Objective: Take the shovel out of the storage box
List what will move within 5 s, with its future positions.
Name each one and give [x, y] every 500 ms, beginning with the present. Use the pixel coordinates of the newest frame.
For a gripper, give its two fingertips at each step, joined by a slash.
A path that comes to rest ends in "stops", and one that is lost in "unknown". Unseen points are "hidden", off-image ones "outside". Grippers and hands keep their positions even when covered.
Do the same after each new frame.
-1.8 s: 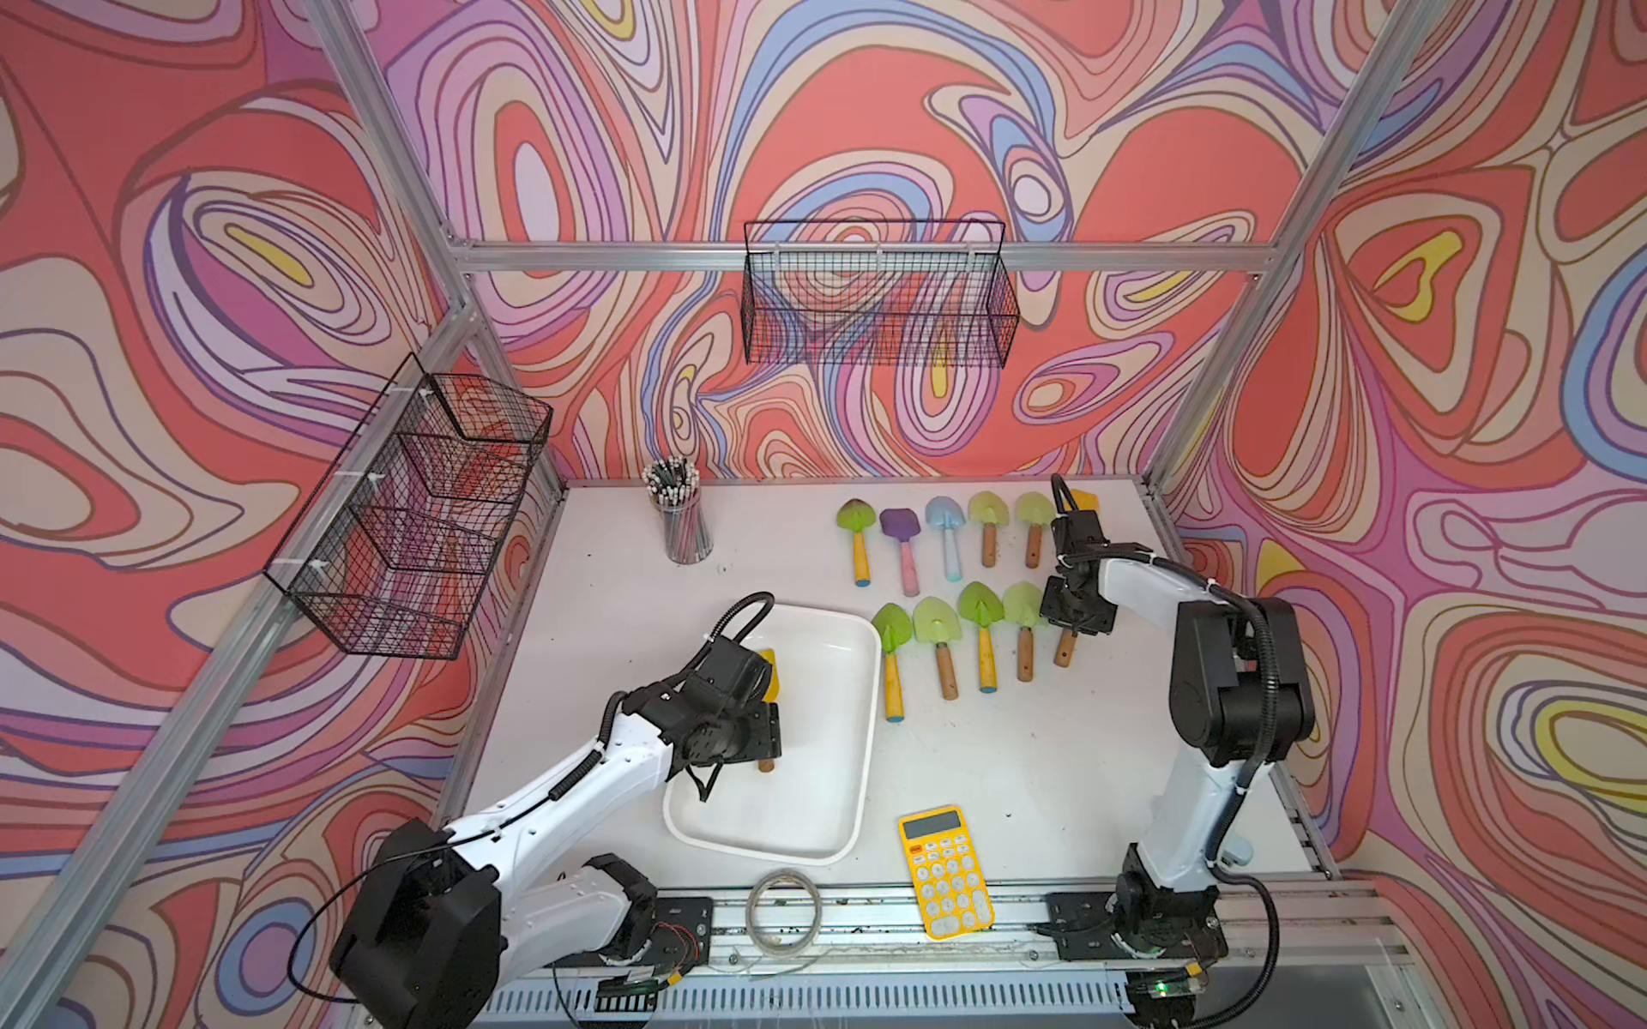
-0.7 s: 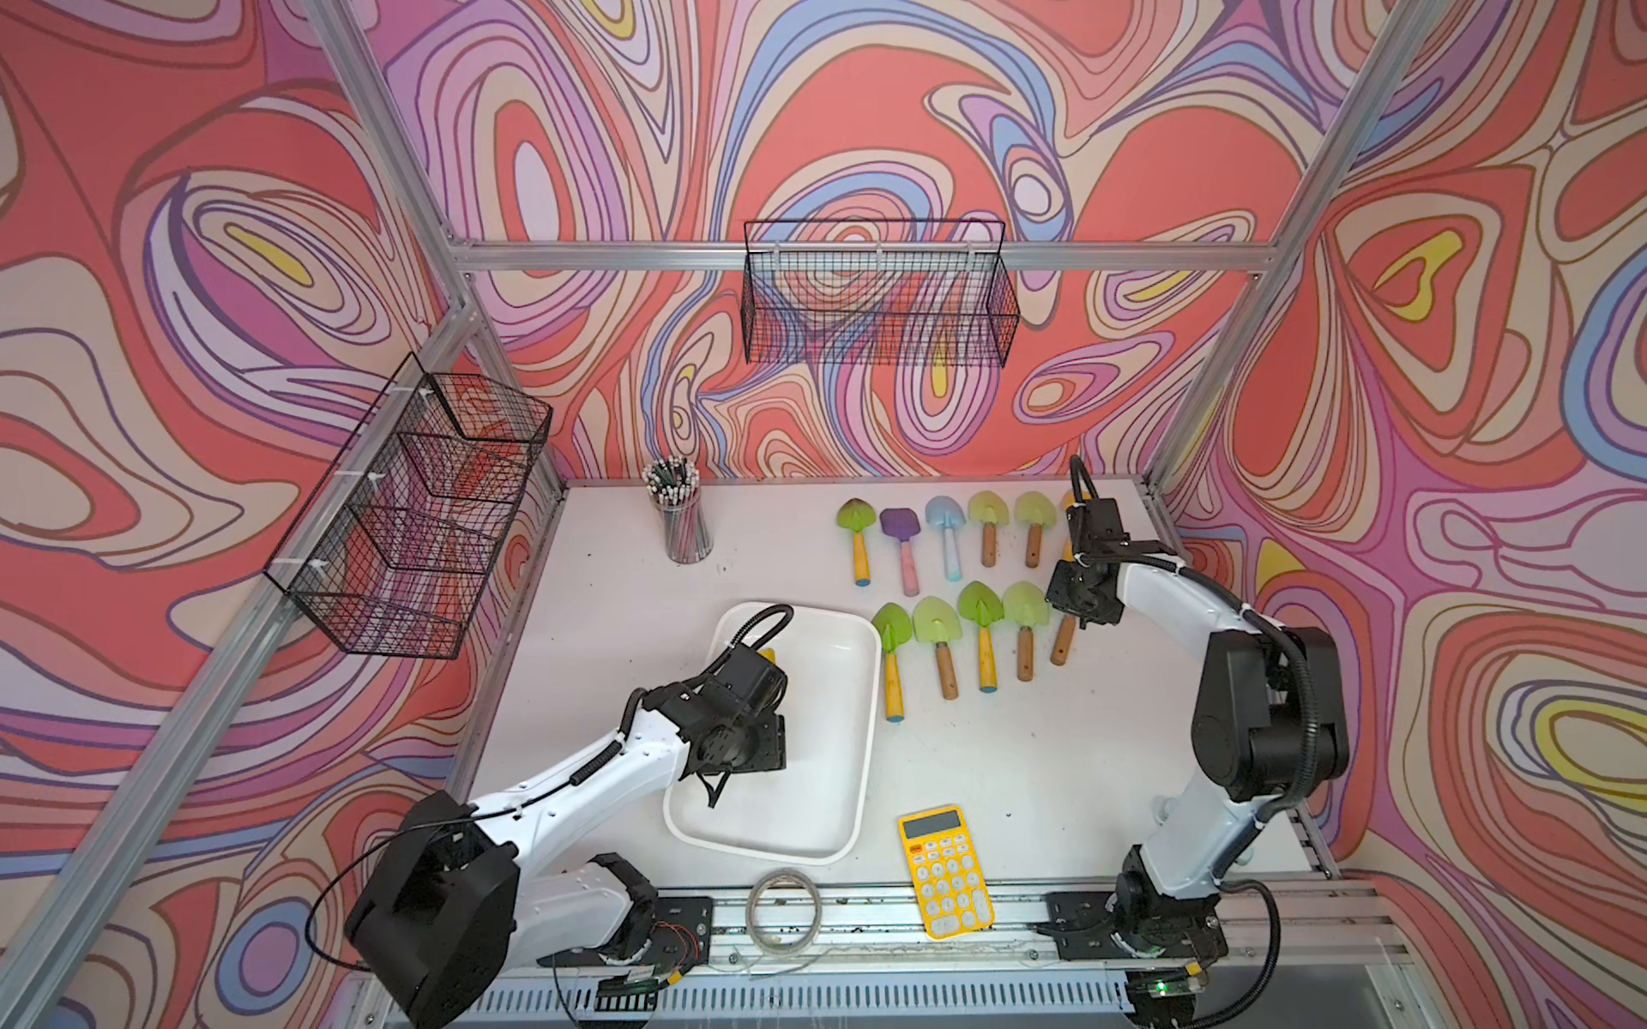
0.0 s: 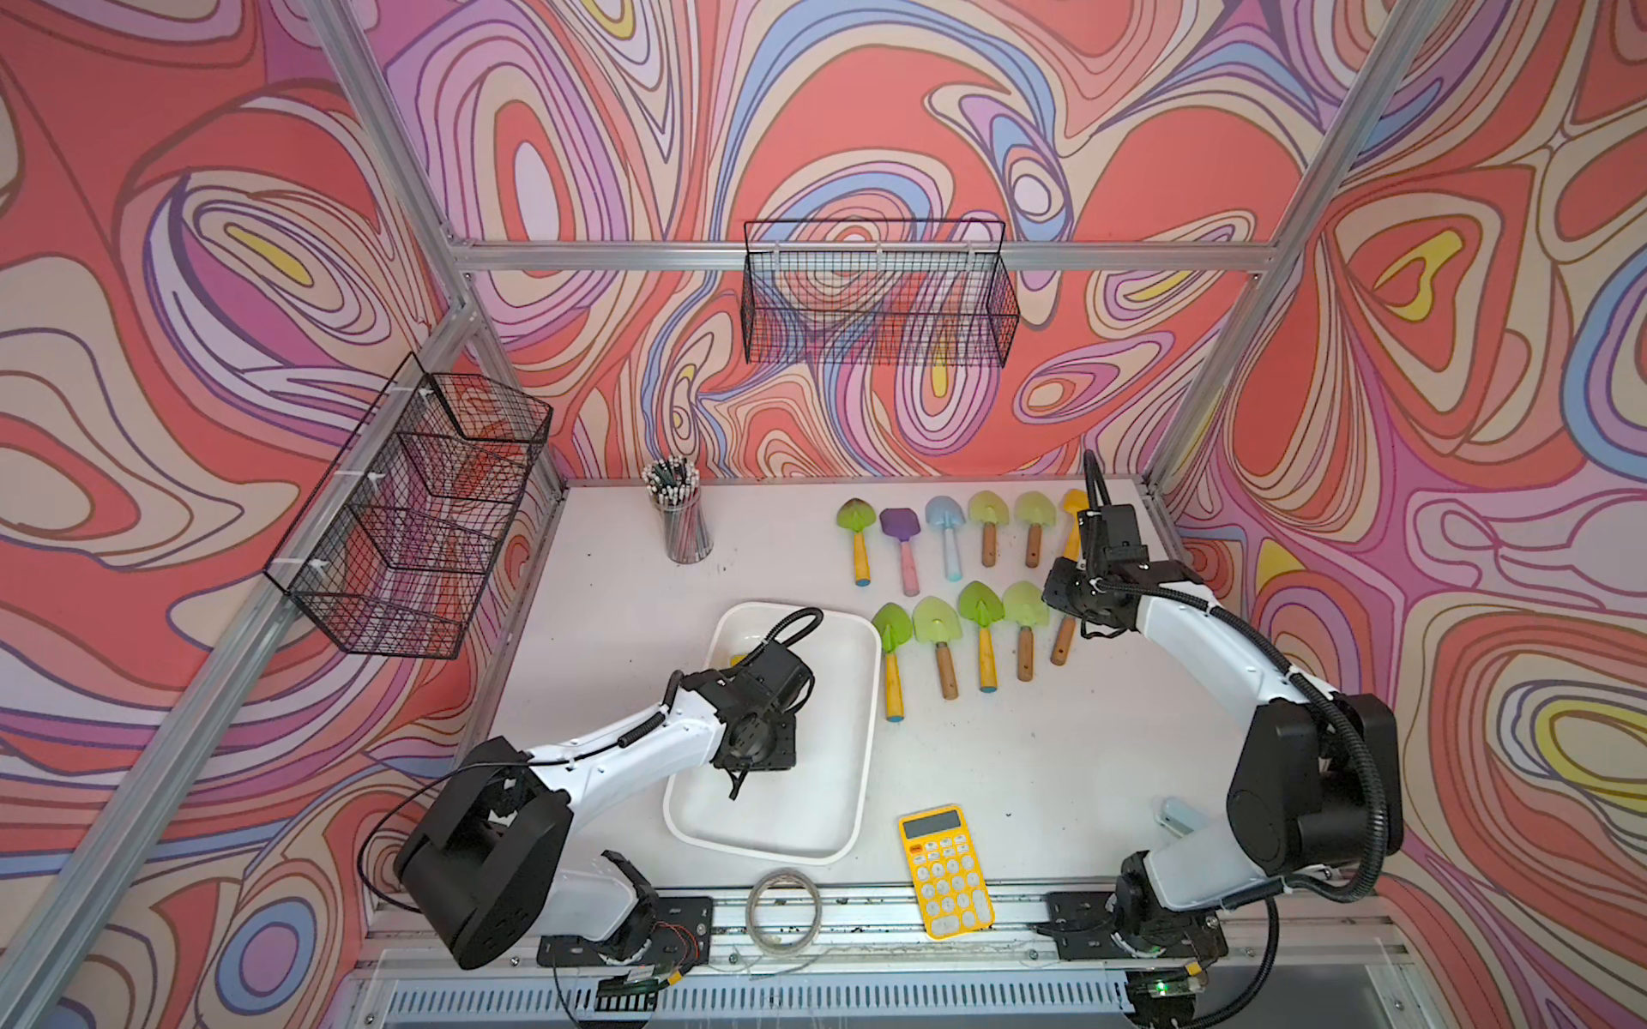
yellow shovel with wooden handle: [749, 700] hidden hidden hidden [816, 579] [829, 575] [836, 574] [836, 572] [861, 569] [952, 567] [1048, 575]
robot's left gripper: [757, 754]/[783, 753] [761, 757]/[778, 756] [767, 756]/[779, 756] [776, 712]/[787, 710] [815, 657]/[824, 654] [837, 643]/[844, 640] [842, 647]/[848, 643] [842, 647]/[848, 645] [800, 658]/[829, 648] [717, 649]/[760, 640] [657, 642]/[697, 622]
robot's right gripper: [1054, 591]/[1072, 598] [1051, 590]/[1068, 597] [1039, 588]/[1056, 594] [951, 590]/[967, 594] [874, 593]/[890, 594] [834, 604]/[844, 605] [830, 598]/[835, 599] [831, 597]/[833, 598] [851, 592]/[855, 593] [950, 571]/[959, 575] [1044, 581]/[1055, 586]

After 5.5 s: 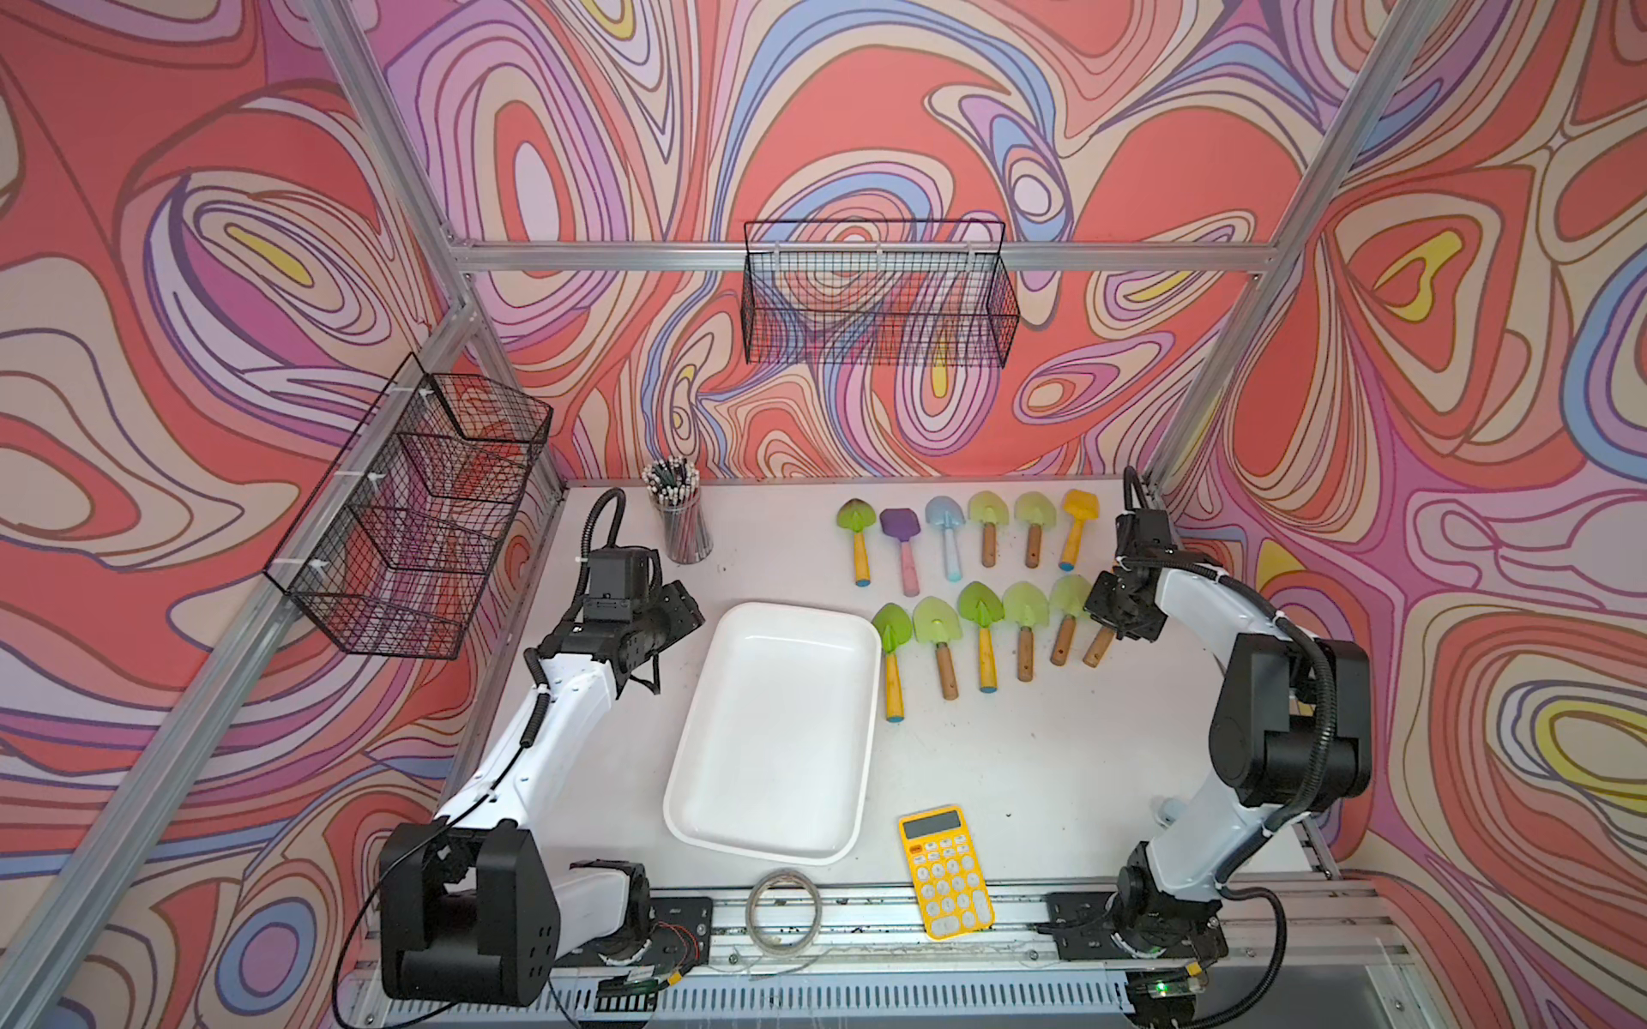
robot's left gripper: [660, 627]/[695, 603] [665, 639]/[700, 615] [663, 638]/[701, 611] [659, 638]/[701, 609] [648, 638]/[697, 604] [620, 620]/[674, 589] [626, 619]/[686, 601] [632, 625]/[693, 618] stops
robot's right gripper: [1107, 618]/[1118, 623] [1113, 626]/[1124, 631] [1115, 618]/[1127, 622] [1106, 618]/[1125, 626] [1107, 548]/[1132, 562] [1065, 523]/[1103, 539] [1001, 571]/[1060, 576] [1026, 589]/[1086, 591] [1024, 599]/[1082, 599] stops

